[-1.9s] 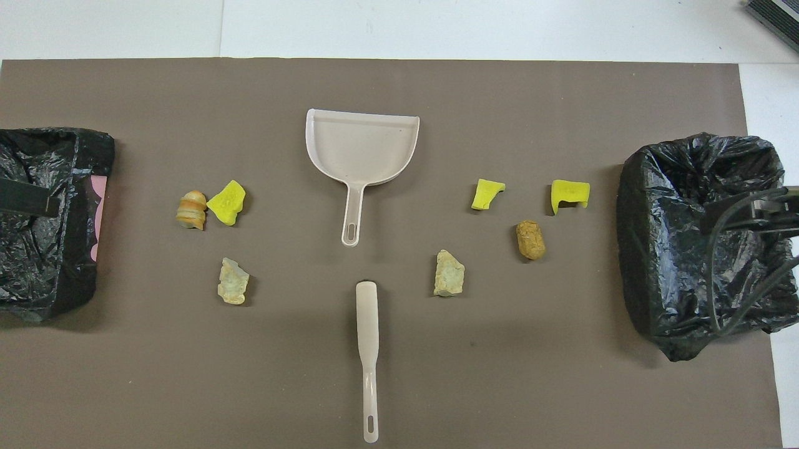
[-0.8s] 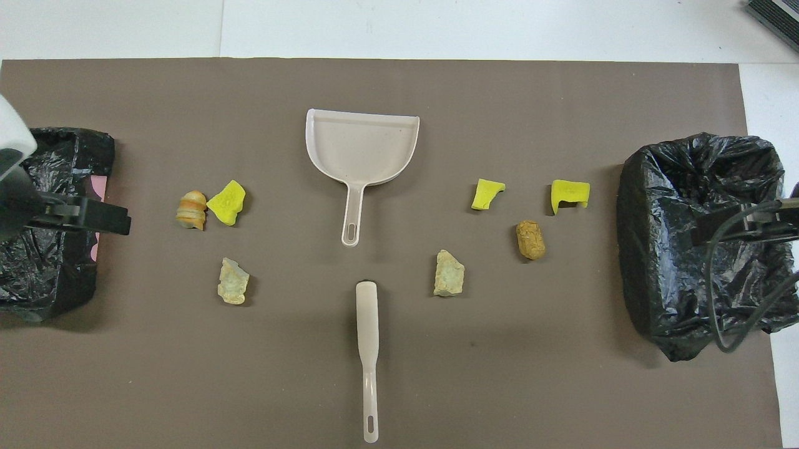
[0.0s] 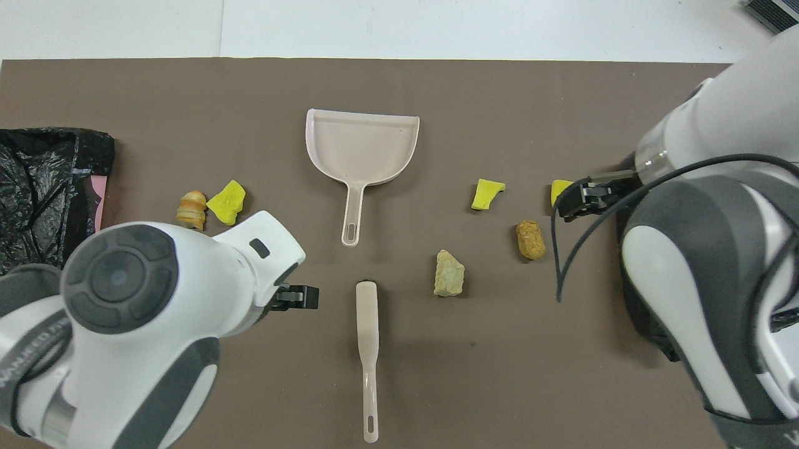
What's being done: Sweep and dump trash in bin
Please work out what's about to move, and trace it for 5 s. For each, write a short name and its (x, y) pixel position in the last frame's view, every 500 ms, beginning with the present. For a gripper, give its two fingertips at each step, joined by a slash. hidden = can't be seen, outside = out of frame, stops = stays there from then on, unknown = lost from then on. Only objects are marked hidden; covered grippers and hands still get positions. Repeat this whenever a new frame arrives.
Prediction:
beige dustpan: (361, 157) (361, 157) (361, 157) (361, 157) (361, 157) (361, 157) (366, 156) (372, 153) (378, 143) (387, 170) (395, 203)
beige hand brush: (368, 357) (368, 357) (368, 357) (368, 357) (368, 357) (355, 353) (289, 338) (218, 322) (212, 342) (240, 316) (226, 286)
pale pastry piece: hidden (232, 282) (232, 282) (232, 282) (232, 282) (232, 282) (232, 282) (232, 282) (232, 282) (239, 269) (247, 249)
robot's left gripper: (300, 298)/(239, 296) (359, 342)/(303, 342) (379, 374)/(335, 377) (382, 388)/(346, 390) (379, 397)/(363, 398) (366, 390)/(353, 392) (307, 355)/(294, 359) (241, 354)/(227, 360) (239, 368)/(226, 377) (273, 334)/(263, 345) (270, 297)/(261, 308)
robot's right gripper: (623, 208)/(562, 213) (513, 209)/(458, 207) (439, 216)/(389, 206) (404, 204)/(356, 192) (385, 204)/(343, 195) (372, 211)/(337, 205) (363, 211)/(348, 208) (369, 207)/(354, 204) (397, 201)/(379, 202) (445, 216)/(430, 226) (464, 222)/(457, 236)

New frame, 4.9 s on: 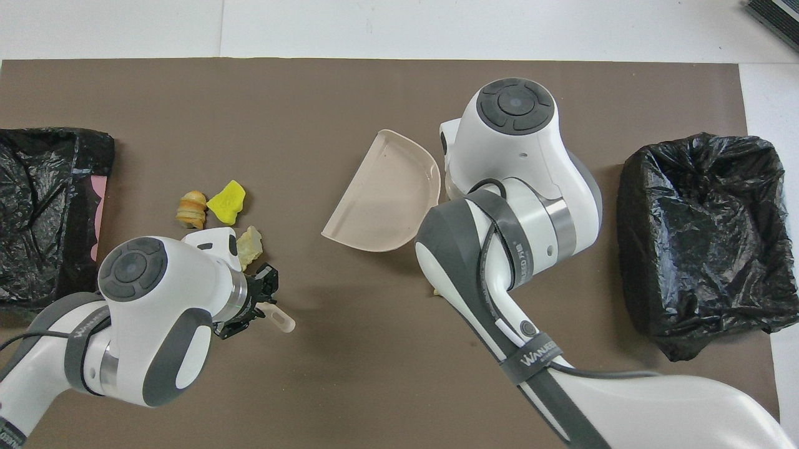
beige dustpan: (396, 198) (393, 225) (388, 244) (384, 251) (381, 255) (380, 254) (381, 253) (389, 248) (413, 232) (477, 213) (573, 204)
beige hand brush: (228, 286) (215, 288) (164, 273) (179, 266) (216, 263) (286, 273) (326, 292) (321, 296) (315, 304) (324, 340) (330, 381)
small striped croissant: (191, 210) (191, 210) (191, 210) (202, 206) (231, 202) (316, 212) (381, 233) (393, 230) (421, 215) (483, 193) (573, 184)
yellow and green sponge chunk: (226, 202) (226, 202) (226, 202) (233, 201) (259, 200) (342, 212) (398, 234) (404, 245) (433, 237) (504, 217) (600, 210)
pale pastry piece: (247, 248) (247, 250) (247, 251) (247, 251) (258, 250) (311, 253) (356, 266) (362, 266) (392, 254) (464, 240) (558, 233)
robot's left gripper: (270, 300)/(262, 311) (259, 308)/(248, 318) (179, 301)/(165, 308) (166, 298)/(152, 304) (228, 292)/(215, 295) (295, 305)/(282, 306) (343, 332)/(330, 331) (343, 337)/(329, 336) (317, 334)/(303, 335) (338, 375)/(324, 377) (342, 427)/(328, 429)
robot's right gripper: (463, 220)/(454, 234) (462, 236)/(457, 251) (452, 250)/(449, 265) (455, 253)/(451, 268) (448, 259)/(445, 274) (446, 257)/(443, 272) (446, 257)/(443, 272) (449, 256)/(446, 271) (480, 238)/(476, 254) (556, 210)/(554, 227) (654, 195)/(654, 213)

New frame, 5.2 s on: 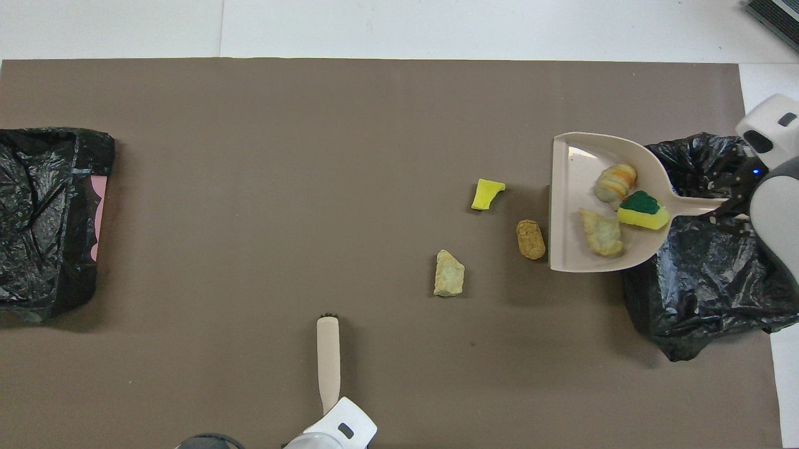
beige dustpan: (617, 203) (705, 230) (781, 251) (789, 247) (795, 240) (796, 221) (758, 227) (655, 214) (553, 203) (481, 190) (421, 179)
beige hand brush: (331, 397) (345, 400) stops
small striped croissant: (614, 182) (701, 207) (781, 224) (744, 215) (717, 209) (722, 214) hidden hidden hidden (723, 215) (723, 215)
yellow and green sponge chunk: (643, 211) (732, 236) (796, 264) (787, 261) (773, 259) (741, 260) hidden (737, 261) hidden (737, 261) (737, 261)
pale pastry piece: (601, 232) (690, 260) (765, 278) (734, 265) (706, 255) (688, 259) (685, 259) (685, 259) hidden (685, 259) (685, 259)
robot's left gripper: (339, 439)/(325, 440) (354, 441)/(341, 442) (359, 447)/(345, 448) (372, 423)/(337, 429) (366, 323)/(317, 325) (297, 239)/(244, 235) (188, 199)/(119, 190) (98, 194)/(22, 183) (96, 194)/(19, 182) (73, 193)/outside (58, 197)/outside
robot's right gripper: (703, 197)/(704, 215) outside outside outside outside outside outside (754, 210)/(753, 229) (625, 227)/(617, 241) (519, 242)/(504, 251) (437, 239)/(421, 241)

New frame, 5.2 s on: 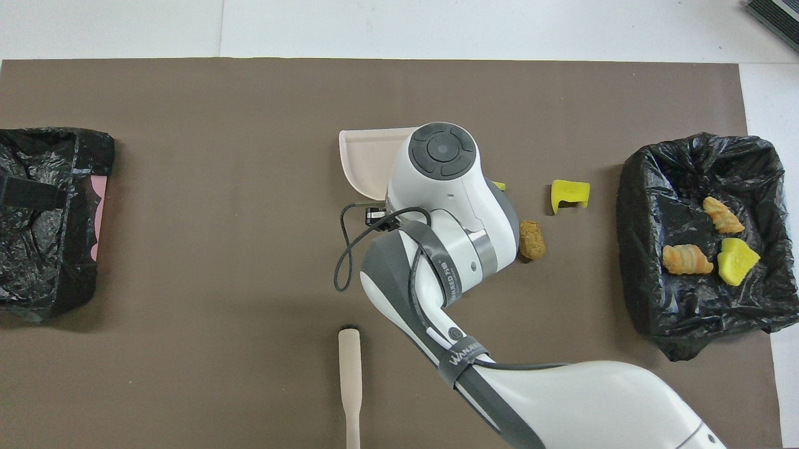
beige dustpan: (398, 176) (374, 171) (371, 172) (371, 172) (371, 172) (371, 172) (371, 172) (371, 172) (369, 169) (361, 159) (355, 172)
beige hand brush: (351, 402) (351, 402) (351, 402) (351, 402) hidden hidden (351, 402) (350, 402) (355, 402) (398, 370) (485, 307)
robot's left gripper: (53, 198)/outside (54, 200)/outside (55, 200)/outside (63, 185)/outside (182, 159)/(117, 141) (320, 168)/(267, 157) (376, 198)/(327, 193) (392, 211)/(346, 209) (378, 212)/(358, 211) (362, 202)/(347, 200) (319, 211)/(308, 199)
robot's right gripper: (408, 229)/(392, 229) (383, 219)/(359, 218) (406, 233)/(357, 232) (391, 299)/(340, 302) (386, 367)/(336, 372) (380, 407)/(338, 414) (373, 422)/(339, 428) (365, 440)/(337, 444) (362, 445)/(348, 446) (393, 415)/(379, 414) (496, 339)/(481, 337)

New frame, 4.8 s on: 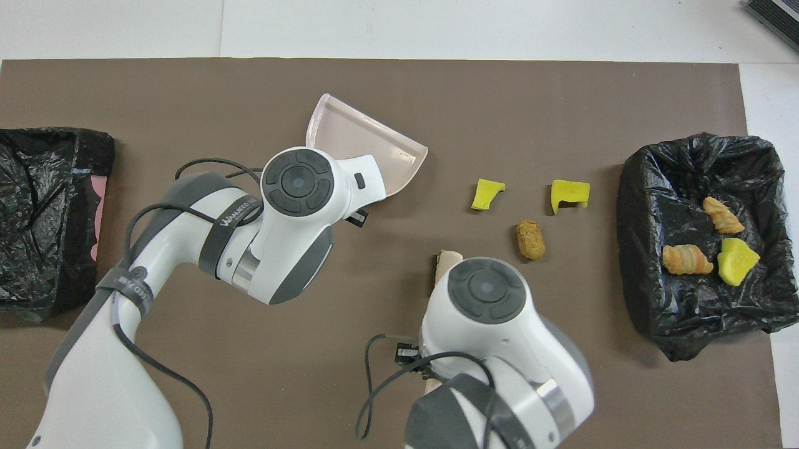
beige dustpan: (356, 155) (355, 191) (358, 220) (358, 265) (372, 282) (375, 284) (374, 284) (368, 276) (360, 268) stops
beige hand brush: (439, 334) (534, 278) (607, 243) (615, 227) (572, 236) (504, 254) (435, 284) (422, 285) (464, 245) (459, 239) (425, 263)
small yellow sponge scrap: (487, 193) (487, 193) (487, 193) (487, 193) (487, 193) (447, 200) (416, 214) (409, 220) (406, 221) (402, 227) (392, 243)
notched yellow sponge scrap: (569, 195) (569, 195) (569, 195) (569, 195) (533, 203) (464, 228) (391, 261) (367, 265) (358, 260) stops
brown nugget: (531, 239) (531, 239) (531, 239) (531, 239) (529, 239) (479, 259) (416, 294) (388, 298) (381, 291) stops
pale bread chunk: (448, 274) (448, 274) (448, 274) (448, 274) (448, 274) (440, 277) (400, 313) (371, 314) (362, 305) stops
robot's left gripper: (338, 207)/(324, 200) (308, 220)/(301, 206) (304, 238)/(301, 223) (301, 280)/(299, 265) (318, 304)/(314, 289) (322, 311)/(317, 296) (321, 309)/(317, 293) (316, 304)/(311, 289) (309, 298)/(303, 284) stops
robot's right gripper: (443, 373)/(428, 371) (549, 310)/(534, 310) (625, 274)/(610, 275) (627, 257)/(614, 259) (589, 262)/(576, 266) (526, 277)/(515, 282) (455, 315)/(444, 321) (432, 326)/(420, 332) (494, 272)/(482, 278) (471, 263)/(460, 270) (435, 296)/(424, 303)

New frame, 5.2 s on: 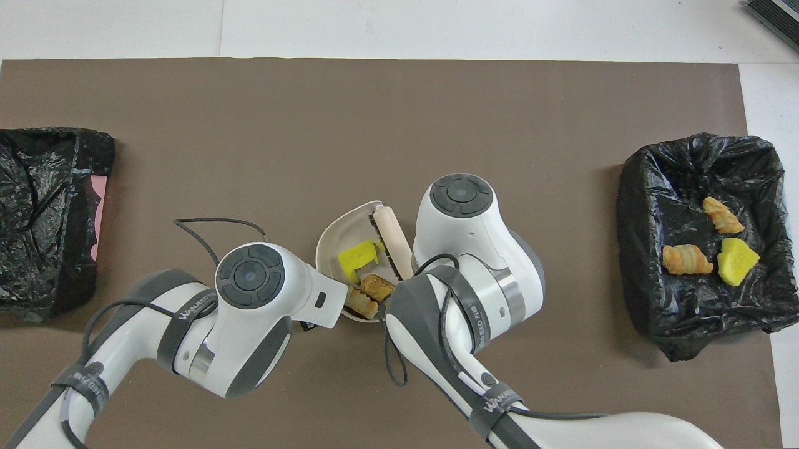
beige dustpan: (360, 266) (358, 264) (357, 261) (337, 248) (286, 234) (184, 227) (77, 225) (17, 235) (1, 256) hidden hidden
beige hand brush: (411, 273) (411, 297) (447, 286) (455, 294) (428, 322) (374, 354) (354, 356) stops
small yellow sponge scrap: (388, 249) (406, 264) (406, 264) (387, 253) (337, 244) (236, 244) (119, 243) (54, 242) hidden hidden (5, 197)
notched yellow sponge scrap: (357, 259) (354, 258) (352, 256) (332, 241) (283, 226) (182, 219) (69, 216) (8, 215) hidden hidden (2, 224)
brown nugget: (380, 289) (377, 288) (378, 286) (356, 273) (303, 261) (200, 259) (90, 262) (32, 262) hidden hidden hidden
pale bread chunk: (361, 303) (360, 302) (359, 299) (335, 285) (279, 270) (171, 267) (60, 273) (6, 279) hidden hidden hidden
robot's left gripper: (308, 298)/(302, 284) (307, 297)/(301, 283) (306, 295)/(300, 281) (290, 283)/(285, 268) (233, 253)/(229, 237) (107, 246)/(106, 229) outside outside outside outside outside
robot's right gripper: (434, 304)/(423, 310) (435, 333)/(423, 339) (476, 320)/(464, 326) (481, 320)/(468, 322) (443, 353)/(429, 354) (373, 387)/(359, 388) (365, 392)/(348, 393) (386, 358)/(336, 357) (459, 287)/(406, 279) (561, 219)/(507, 226) (681, 184)/(621, 195)

